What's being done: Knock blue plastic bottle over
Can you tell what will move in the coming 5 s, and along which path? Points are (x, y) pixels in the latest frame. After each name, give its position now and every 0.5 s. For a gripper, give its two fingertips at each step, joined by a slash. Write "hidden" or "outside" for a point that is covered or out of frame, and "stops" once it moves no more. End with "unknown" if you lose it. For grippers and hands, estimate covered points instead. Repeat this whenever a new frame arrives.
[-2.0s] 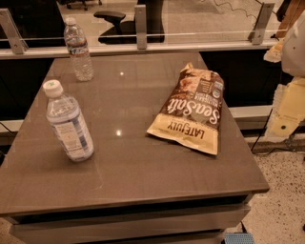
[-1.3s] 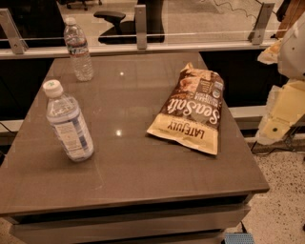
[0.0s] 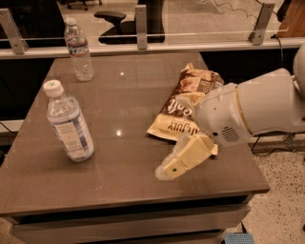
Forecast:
plastic bottle with blue and white label: (70, 124) (70, 124) (70, 124) (70, 124) (70, 124) (70, 124) (70, 124) (76, 118) (85, 111) (76, 94) (72, 83)
robot gripper with yellow fingers: (159, 175)/(177, 98) (152, 174)/(173, 97) (143, 174)/(168, 98) (109, 169)/(143, 101) (81, 168)/(121, 105) (59, 165)/(102, 108) (44, 157)/(84, 107) (59, 139)/(80, 109) (72, 128)/(87, 105) (68, 116)/(78, 92) (69, 107)/(74, 86)

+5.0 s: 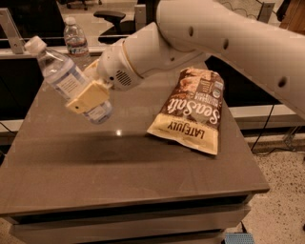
plastic bottle with blue and white label: (72, 83) (80, 103) (88, 112) (98, 112) (110, 108) (113, 107) (112, 105) (115, 110) stops
robot gripper with yellow fingers: (69, 107)/(74, 86) (82, 123)/(85, 101) (95, 131)/(97, 108) (107, 129)/(107, 107) (120, 124)/(118, 103) (123, 123)/(121, 102) (122, 121)/(120, 100) (120, 133)/(119, 88) (121, 135)/(120, 81) (128, 131)/(129, 74) (146, 121)/(147, 61)

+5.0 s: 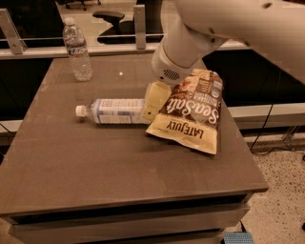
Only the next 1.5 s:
robot gripper with yellow fingers: (146, 121)/(147, 61) (174, 122)/(194, 55) (192, 129)/(219, 60) (200, 132)/(229, 64)

